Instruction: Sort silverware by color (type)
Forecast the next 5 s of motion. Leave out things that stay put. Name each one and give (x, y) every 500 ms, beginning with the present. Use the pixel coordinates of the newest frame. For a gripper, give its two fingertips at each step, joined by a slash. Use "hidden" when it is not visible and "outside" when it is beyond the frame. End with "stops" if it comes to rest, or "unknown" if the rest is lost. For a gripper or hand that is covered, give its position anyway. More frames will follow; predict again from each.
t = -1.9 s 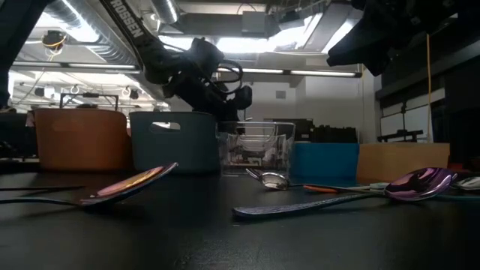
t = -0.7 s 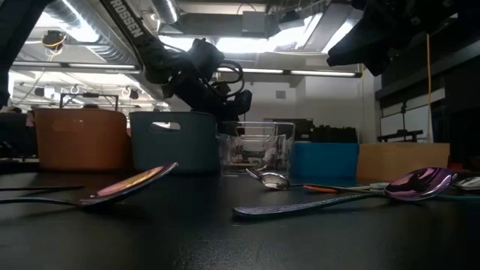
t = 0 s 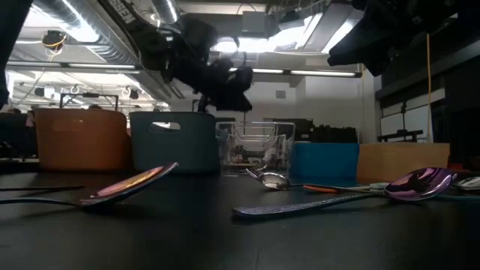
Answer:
purple iridescent spoon with textured handle: (351, 196) (351, 196) (351, 196) (351, 196) (351, 196) (351, 196) (350, 196) (347, 197) (323, 155) (288, 104) (254, 68)
robot's left gripper: (249, 109)/(251, 108) (257, 70)/(259, 69) (259, 69)/(261, 67) (257, 73)/(259, 71) (257, 73)/(259, 71) (257, 73)/(259, 71) (257, 73)/(259, 71) (257, 73)/(259, 72) (258, 64)/(260, 61) (251, 15)/(251, 8) (213, 43)/(213, 34)
robot's right gripper: (329, 57)/(328, 63) (339, 51)/(336, 59) (362, 61)/(350, 68) (373, 140)/(358, 141) (370, 128)/(356, 129) (368, 135)/(354, 135) (380, 203)/(365, 199) (374, 218)/(372, 218) (363, 198)/(363, 198) (311, 106)/(311, 106) (266, 64)/(266, 64)

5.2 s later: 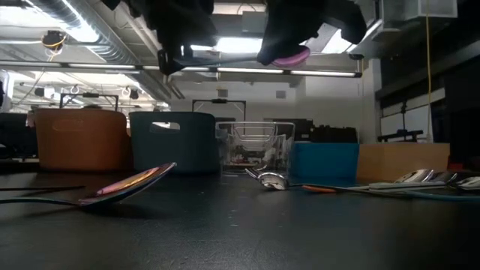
purple iridescent spoon with textured handle: (243, 59) (237, 52) (231, 43) (225, 43) (227, 42) (217, 62) (203, 87) (190, 112) hidden hidden hidden
gray-green plastic bin: (174, 143) (174, 143) (174, 143) (174, 143) (174, 143) (174, 143) (174, 143) (174, 143) (175, 138) (178, 134) (182, 138)
blue box: (324, 161) (324, 161) (324, 161) (324, 161) (324, 161) (324, 161) (324, 161) (324, 161) (326, 161) (331, 161) (334, 161)
robot's left gripper: (213, 44)/(214, 36) (218, 50)/(219, 43) (218, 49)/(219, 42) (218, 49)/(218, 48) (219, 49)/(219, 49) (224, 59)/(224, 59) (224, 88)/(224, 88) (191, 114)/(191, 114) (187, 138)/(187, 138) (188, 149)/(188, 149) (189, 143)/(189, 143)
robot's right gripper: (261, 61)/(261, 61) (251, 53)/(251, 53) (245, 47)/(245, 47) (244, 46)/(244, 46) (243, 45)/(241, 43) (241, 33)/(236, 27) (269, 5)/(265, 1) (307, 40)/(302, 37) (306, 39)/(300, 36) (302, 36)/(297, 33) (302, 36)/(297, 33)

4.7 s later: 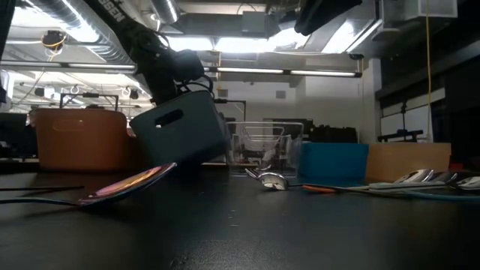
gray-green plastic bin: (180, 133) (183, 140) stops
blue-handled utensil: (311, 184) (311, 184) (311, 184) (311, 184) (311, 184) (311, 184) (311, 184) (311, 184) (311, 184) (314, 184) (328, 183)
white-handled utensil: (424, 184) (424, 184) (424, 184) (424, 184) (424, 184) (424, 184) (424, 184) (424, 184) (424, 184) (424, 184) (436, 184)
robot's left gripper: (188, 149)/(188, 149) (189, 142)/(190, 142) (188, 142)/(191, 142) (189, 142)/(192, 142) (197, 106)/(199, 104) (201, 67)/(202, 65) stops
robot's right gripper: (302, 36)/(297, 33) (302, 36)/(297, 33) (302, 36)/(297, 33) (302, 36)/(297, 33) (301, 52)/(295, 52) (286, 91)/(279, 89) (257, 119)/(259, 120) (257, 155)/(266, 156) (260, 168)/(270, 168) (264, 188)/(274, 188) (265, 188)/(273, 188)

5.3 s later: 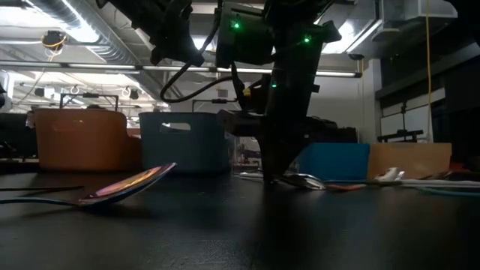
silver spoon: (283, 179) (288, 176) (295, 129) (318, 88) (345, 59) (366, 48) (378, 73) hidden hidden hidden hidden
robot's right gripper: (268, 187)/(269, 187) (269, 178)/(269, 178) (270, 137)/(271, 137) (297, 94)/(298, 94) (327, 64)/(327, 64) (356, 50)/(356, 50) (372, 76)/(372, 76) (366, 127)/(366, 127) (372, 151)/(372, 151) (374, 155)/(376, 155) (373, 156)/(377, 154)

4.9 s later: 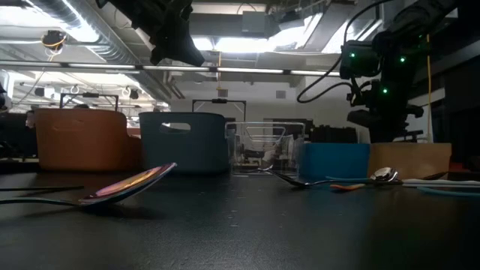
robot's left gripper: (201, 65)/(203, 63) (200, 67)/(201, 65) (186, 66)/(187, 57) (137, 33)/(129, 19) (6, 55)/outside outside outside outside outside outside outside

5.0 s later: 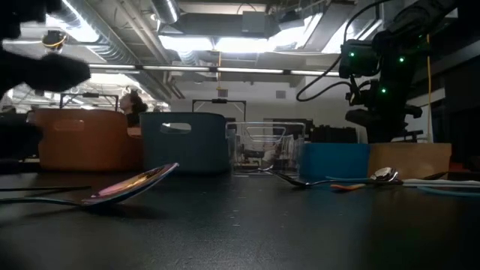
dark metal utensil: (9, 146) (153, 89) (275, 40) (272, 77) (269, 113) (266, 137) (262, 142) (257, 146) (257, 153) (257, 161) (257, 167)
robot's left gripper: outside (156, 94)/(155, 94) (283, 34)/(283, 34) (273, 54)/(273, 54) (274, 107)/(274, 107) (270, 135)/(271, 135) (269, 137)/(270, 137) (262, 140)/(263, 140) stops
robot's right gripper: (370, 155)/(375, 154) (368, 145)/(373, 144) (349, 120)/(354, 122) (330, 99)/(334, 102) (330, 98)/(334, 101) (330, 98)/(335, 101) (330, 98)/(335, 101) (330, 99)/(335, 101) (330, 99)/(335, 101) (330, 98)/(335, 101) (319, 102)/(323, 105)

